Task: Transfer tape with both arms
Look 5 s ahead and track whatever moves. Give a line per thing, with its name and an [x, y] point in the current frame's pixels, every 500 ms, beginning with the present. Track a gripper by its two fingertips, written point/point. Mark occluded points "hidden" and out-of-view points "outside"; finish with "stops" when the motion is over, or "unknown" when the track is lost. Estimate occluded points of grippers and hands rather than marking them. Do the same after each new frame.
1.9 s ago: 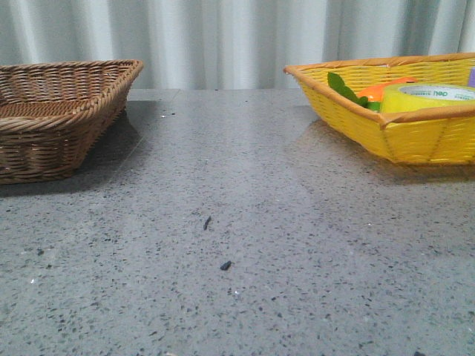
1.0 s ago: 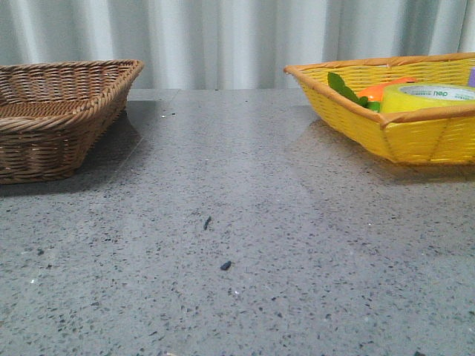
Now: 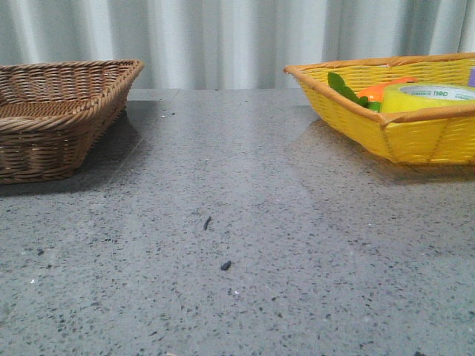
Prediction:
yellow tape roll: [436, 113] [436, 113] [436, 113] [436, 113] [436, 113] [436, 114] [438, 115] [439, 80] hidden [224, 128] [222, 135]
right gripper: outside outside outside outside outside outside [390, 114]/[432, 108] [393, 64]/[422, 62] outside [174, 85]/[212, 87] outside

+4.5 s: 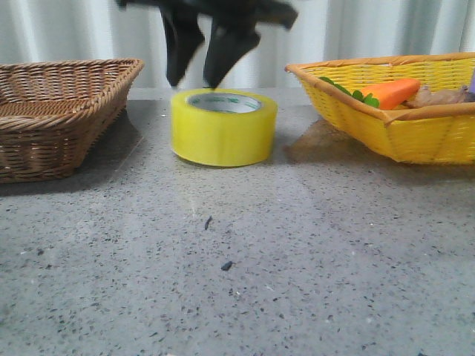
yellow tape roll: [224, 128] [222, 135] [220, 142] [220, 145] [220, 145] hidden hidden [22, 60] [25, 111] stops
left gripper: outside outside [170, 75]/[223, 65] [160, 103]/[209, 101] [174, 126]/[201, 127] outside outside outside [0, 83]/[6, 80] outside outside

